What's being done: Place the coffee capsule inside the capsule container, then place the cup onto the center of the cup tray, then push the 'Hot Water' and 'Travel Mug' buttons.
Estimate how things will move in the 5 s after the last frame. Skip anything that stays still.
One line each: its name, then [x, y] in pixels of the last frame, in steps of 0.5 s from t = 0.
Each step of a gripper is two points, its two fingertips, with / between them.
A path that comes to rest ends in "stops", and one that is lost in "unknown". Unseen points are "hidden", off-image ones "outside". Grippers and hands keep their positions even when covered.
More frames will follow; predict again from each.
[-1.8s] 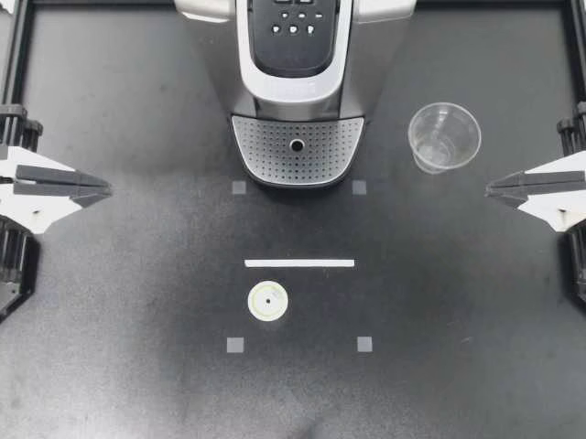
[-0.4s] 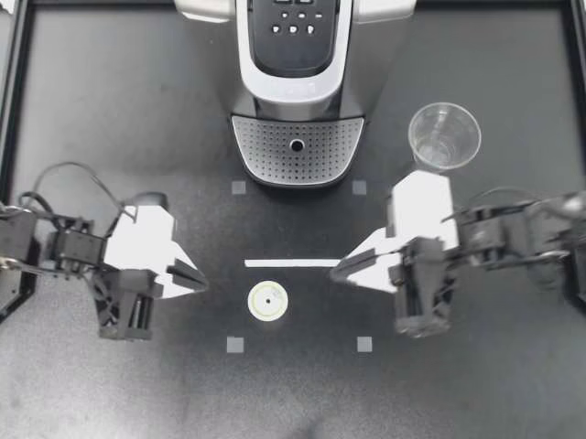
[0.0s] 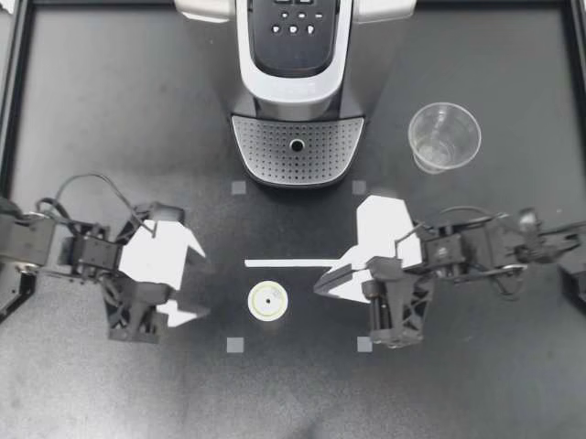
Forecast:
white coffee capsule: [267, 301] [267, 301] [267, 301] [267, 301] [267, 301] [266, 299] [265, 298] [261, 296] stops
coffee machine lid with silver handle: [293, 44] [293, 44] [293, 44] [293, 44] [293, 44] [293, 44] [293, 44] [293, 44] [293, 44] [293, 35] [293, 19]
robot's left gripper: [216, 265]/[207, 320] [238, 268]/[227, 330] [251, 272]/[241, 333] [267, 275]/[258, 336] [275, 278]/[266, 338] [282, 283]/[274, 335] [279, 289]/[273, 327] [272, 282]/[267, 322] stops
robot's right gripper: [319, 287]/[320, 283] [310, 297]/[310, 293] [303, 300]/[303, 297] [294, 301]/[294, 298] [293, 302]/[293, 299] [289, 303]/[289, 300] [297, 300]/[297, 296] [308, 177]/[309, 174] [324, 108]/[325, 105] [322, 88]/[323, 84] [330, 25]/[332, 22]

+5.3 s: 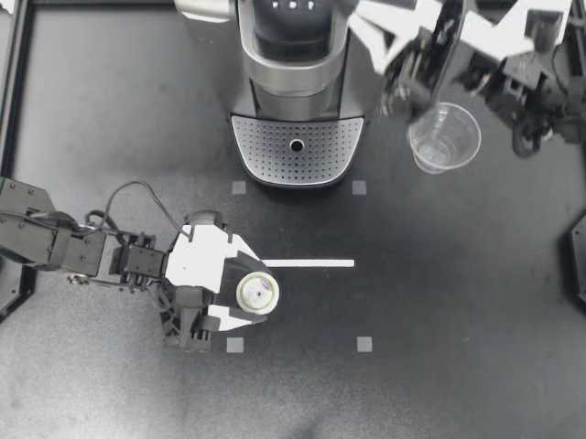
white coffee capsule: [258, 294] [259, 293] [263, 279] [270, 197] [277, 129] [283, 99] [285, 96] [292, 94] [291, 93] [291, 88] [292, 82]
coffee machine lid with silver handle: [293, 15] [293, 6] stops
robot's left gripper: [270, 279]/[264, 320] [272, 278]/[266, 319] [278, 267]/[267, 310] [280, 174]/[263, 220] [285, 79]/[278, 129] [294, 75]/[288, 125] [298, 74]/[293, 123] [298, 59]/[292, 133] [296, 54]/[290, 128] [295, 41]/[293, 115] [271, 19]/[277, 98]

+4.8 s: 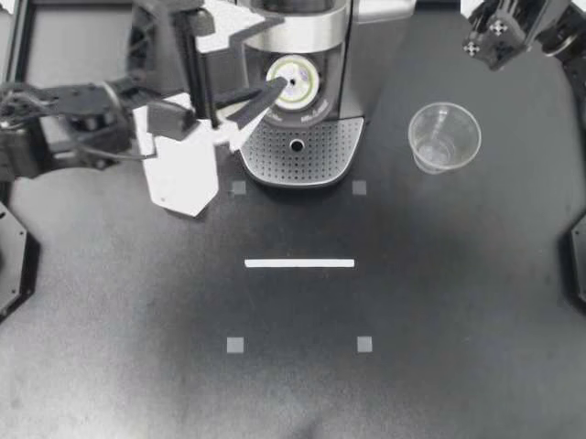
coffee machine lid with silver handle: [293, 2] [293, 2] [293, 2] [293, 2] [293, 8] [293, 15] [293, 26] [293, 43] stops
robot's left gripper: [277, 12]/[282, 91] [245, 51]/[255, 132] [191, 121]/[196, 204] [179, 177]/[177, 230] [179, 185]/[176, 237] [179, 186]/[176, 238] [179, 186]/[176, 238] [181, 188]/[177, 240] [206, 206]/[203, 254] [216, 207]/[215, 252] [216, 207]/[215, 252]
robot's right gripper: outside outside outside outside outside outside [335, 17]/[337, 14] [336, 44]/[337, 41] [345, 143]/[346, 140] [409, 137]/[411, 135] [499, 109]/[501, 109]

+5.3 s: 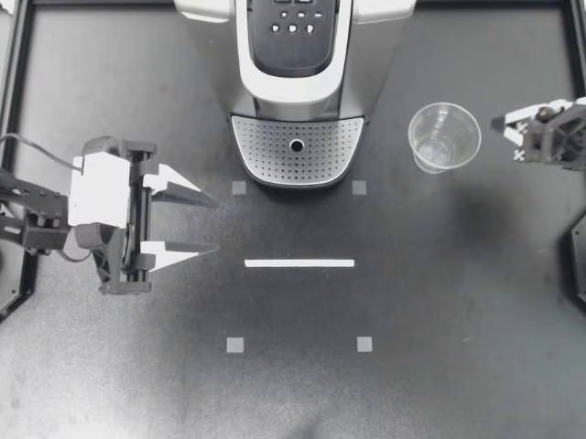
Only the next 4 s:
clear plastic cup: [444, 138] [444, 138] [444, 138] [444, 138] [443, 139] [424, 138] [379, 136] [335, 135] [308, 134]
robot's right gripper: [497, 122]/[506, 120] [482, 133]/[500, 130] [480, 133]/[498, 130] [470, 134]/[496, 130] [470, 135]/[494, 131] [479, 132]/[482, 131] [434, 132]/[436, 132] [371, 125]/[374, 125] [339, 117]/[342, 117]

